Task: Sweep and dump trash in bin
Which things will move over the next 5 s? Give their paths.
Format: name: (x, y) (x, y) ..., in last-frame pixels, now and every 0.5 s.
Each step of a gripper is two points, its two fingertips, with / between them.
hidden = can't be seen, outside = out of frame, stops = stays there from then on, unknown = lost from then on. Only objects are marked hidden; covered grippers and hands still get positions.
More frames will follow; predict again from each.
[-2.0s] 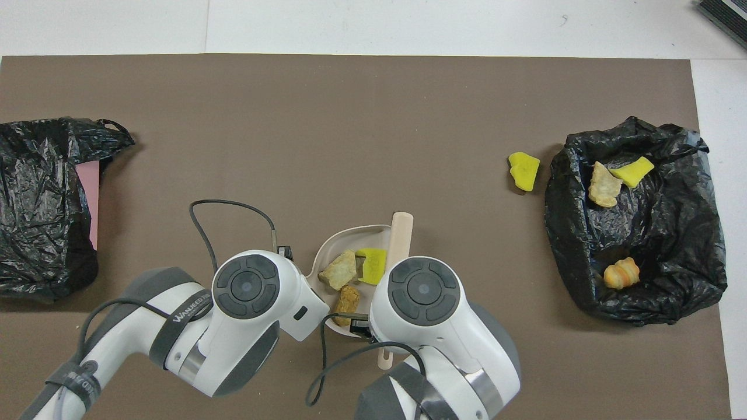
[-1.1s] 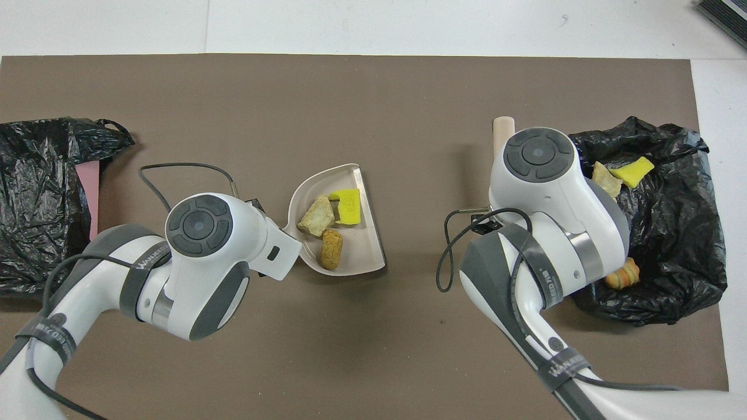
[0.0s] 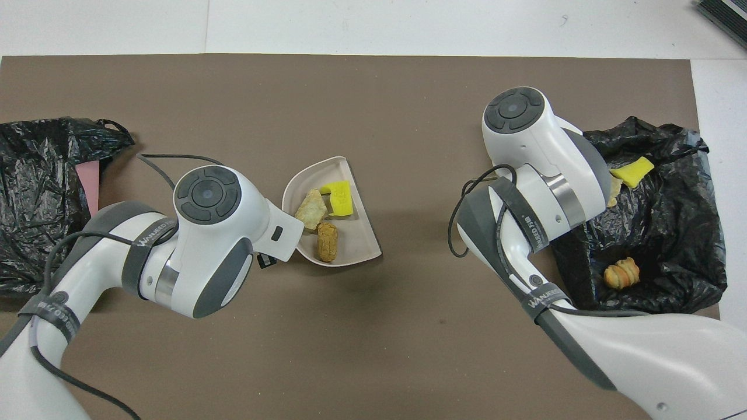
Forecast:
beige dustpan: (323, 217) (323, 218) (323, 218) (325, 218) (327, 218) (331, 219) (331, 218) (328, 216) (310, 205) (295, 197) (235, 183)
beige hand brush: hidden hidden (538, 178) hidden hidden hidden hidden hidden (427, 240) (424, 245) (395, 281)
notched yellow sponge piece: (338, 197) (337, 198) (337, 198) (339, 199) (342, 199) (346, 199) (348, 201) (351, 200) (332, 191) (313, 184) (254, 170)
yellow sponge wedge: hidden hidden hidden hidden hidden hidden hidden (369, 234) (349, 228) (331, 222) (264, 215)
pale bread chunk: (310, 210) (310, 211) (310, 211) (314, 212) (317, 212) (320, 211) (321, 211) (320, 209) (300, 198) (283, 191) (223, 175)
brown nugget: (327, 241) (327, 243) (327, 243) (331, 243) (335, 244) (337, 244) (338, 243) (337, 240) (316, 231) (298, 224) (234, 215)
robot's left gripper: (268, 241)/(264, 227) (269, 244)/(264, 231) (269, 245)/(264, 232) (269, 246)/(264, 233) (277, 245)/(272, 232) (279, 243)/(275, 229) (280, 243)/(276, 230) (282, 242)/(278, 228) (252, 228)/(248, 214) (205, 206)/(202, 192) (165, 207)/(163, 191)
robot's right gripper: (541, 208)/(528, 209) (553, 216)/(540, 218) (542, 226)/(529, 228) (464, 245)/(452, 247) (414, 274)/(402, 278) (409, 281)/(397, 286) (410, 284)/(397, 288) (414, 280)/(401, 284) (440, 273)/(427, 276) (436, 284)/(424, 286) (395, 337)/(383, 337)

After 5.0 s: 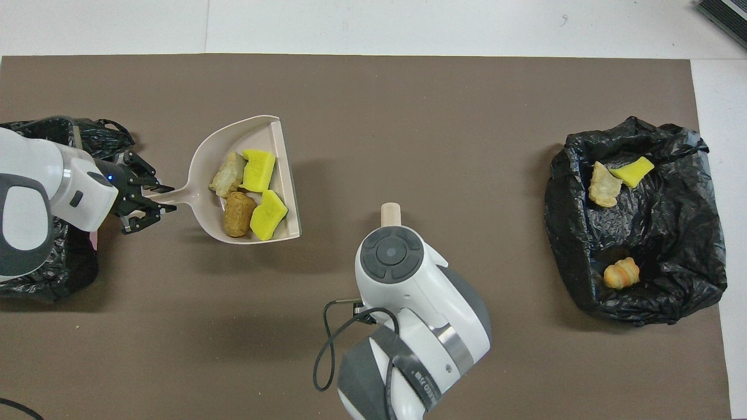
beige dustpan: (239, 183) (167, 185) (107, 191) (38, 210) (2, 211) (1, 203) hidden (29, 180) (101, 147) (198, 136) (237, 133)
beige hand brush: (396, 279) (391, 316) (387, 339) (384, 341) (383, 342) (383, 342) (388, 341) (395, 337) (397, 335) (403, 330) (406, 329)
notched yellow sponge piece: (258, 170) (193, 173) (134, 178) (53, 196) (26, 197) (46, 185) (53, 180) (53, 180) (53, 180) hidden hidden
yellow sponge wedge: (268, 215) (201, 220) (139, 227) (54, 244) (22, 244) (34, 241) (35, 249) (35, 249) (35, 249) hidden hidden
pale bread chunk: (228, 175) (162, 176) (123, 176) hidden hidden (10, 184) (20, 186) (20, 186) (20, 186) hidden hidden
brown nugget: (238, 215) (170, 218) (130, 220) hidden hidden (10, 226) (19, 228) (19, 228) (19, 228) hidden hidden
robot's left gripper: (166, 207)/(165, 191) (93, 203)/(92, 187) outside outside outside outside outside outside (49, 198)/(35, 187) (174, 194)/(156, 190) (253, 188)/(236, 186)
robot's right gripper: (397, 333)/(384, 333) (396, 379)/(383, 380) (397, 381)/(385, 382) (393, 384)/(381, 385) (394, 384)/(382, 386) (393, 383)/(381, 384) (400, 385)/(387, 386) (405, 382)/(392, 383) (409, 379)/(396, 381) (416, 367)/(392, 368) (441, 309)/(398, 307)

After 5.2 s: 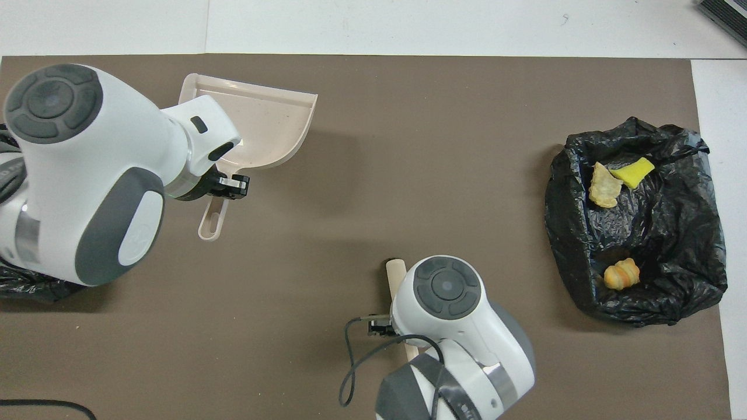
beige dustpan: (245, 133) (306, 135) (346, 144) (360, 149) stops
robot's left gripper: (279, 187)/(263, 186) (329, 189)/(314, 189) (364, 199)/(350, 200) (377, 183)/(339, 188) (330, 157)/(286, 166) (256, 140)/(209, 146) (158, 140)/(105, 140) (110, 162)/(51, 157) (97, 183)/(36, 174) (90, 190)/(27, 181) (90, 190)/(28, 181)
robot's right gripper: (461, 286)/(416, 282) (490, 259)/(445, 254) (520, 228)/(474, 223) (555, 208)/(504, 198) (587, 200)/(533, 188) (606, 200)/(549, 188) (633, 197)/(572, 182) (644, 195)/(583, 179) (646, 195)/(585, 180) (653, 194)/(590, 179) (653, 194)/(590, 179)

